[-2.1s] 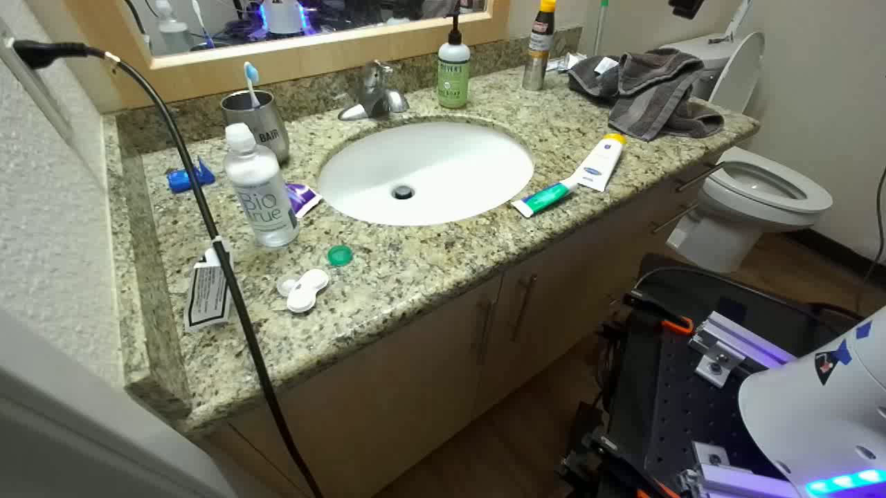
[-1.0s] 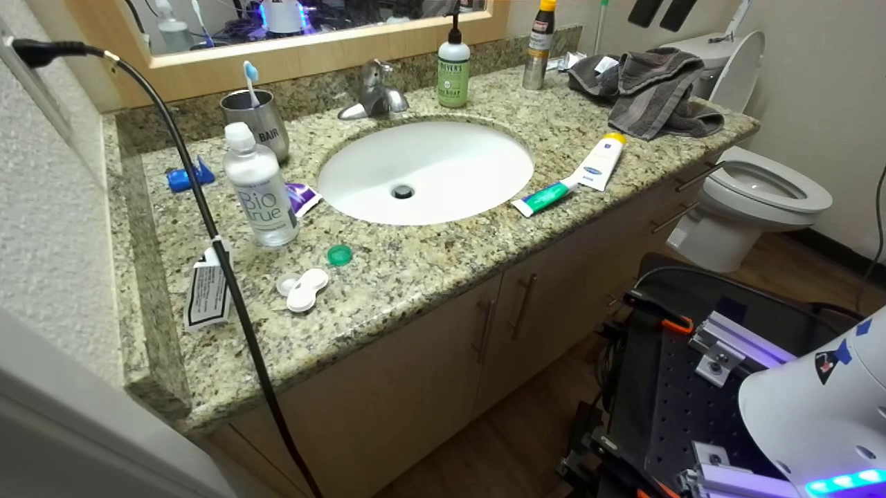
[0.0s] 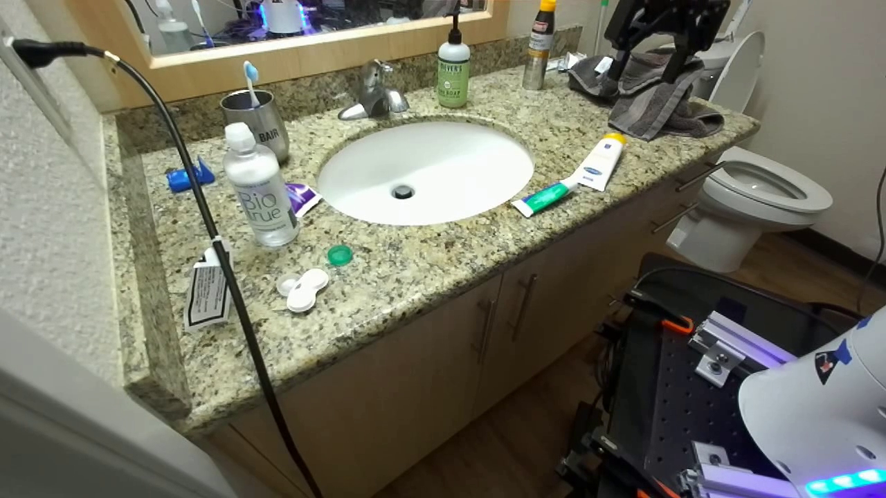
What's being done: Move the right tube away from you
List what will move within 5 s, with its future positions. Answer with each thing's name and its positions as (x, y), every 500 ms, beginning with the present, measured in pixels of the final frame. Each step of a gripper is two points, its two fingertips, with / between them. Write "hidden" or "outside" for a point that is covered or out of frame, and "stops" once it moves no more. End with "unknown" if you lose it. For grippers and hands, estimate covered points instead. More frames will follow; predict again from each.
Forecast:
gripper: (664, 81)/(616, 80) (672, 99)/(617, 94) (671, 98)/(617, 93) (679, 109)/(621, 103) (682, 116)/(623, 110) (656, 137)/(604, 127) (651, 138)/(601, 129) (645, 146)/(596, 136) (643, 145)/(594, 136) (641, 153)/(593, 144) (640, 153)/(593, 144)

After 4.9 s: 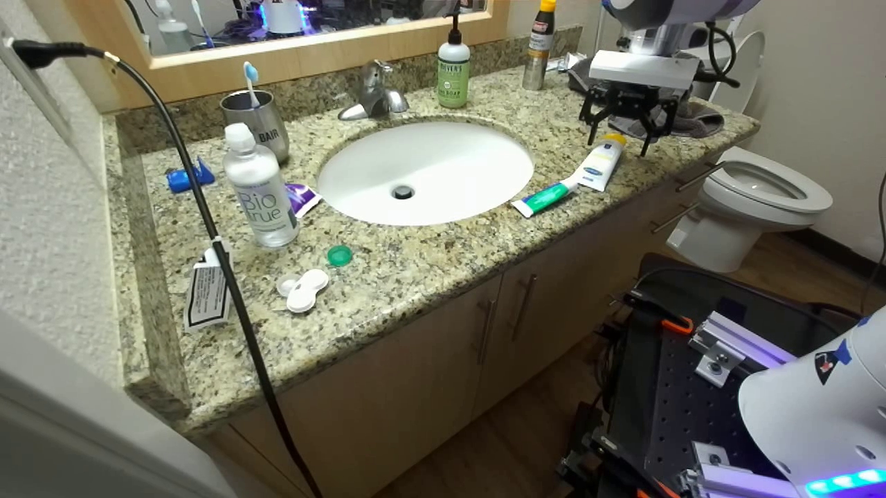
white tube with yellow cap: (599, 162) (599, 162) (599, 162) (600, 152) (600, 124) (601, 96) (594, 77) (570, 72) (537, 66) (526, 81) (522, 95)
gripper: (640, 153)/(593, 144) (640, 154)/(592, 145) (640, 155)/(593, 146) (629, 157)/(598, 151) (618, 154)/(603, 151) (617, 107)/(605, 105) (616, 74)/(604, 71) (587, 69)/(577, 65) (549, 64)/(544, 59) (544, 80)/(540, 75) (536, 97)/(533, 92)

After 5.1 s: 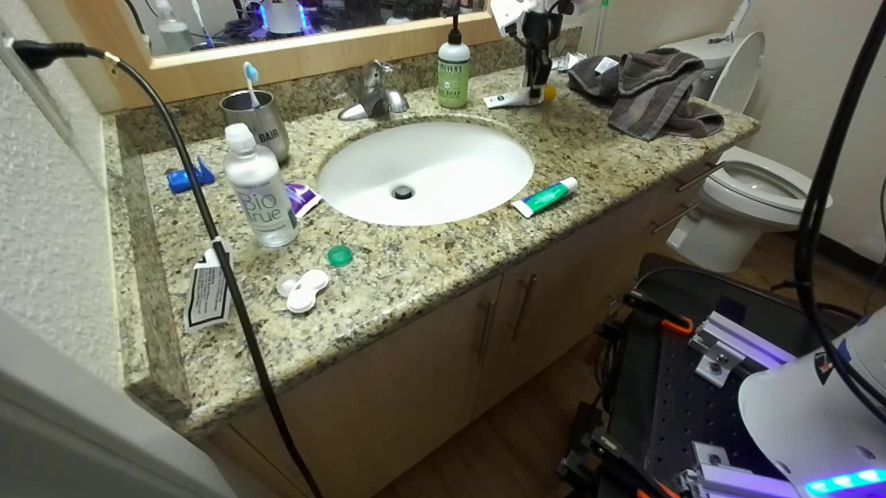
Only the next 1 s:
gripper: (535, 97)/(531, 89) (542, 85)/(532, 68) (584, 45)/(560, 31)

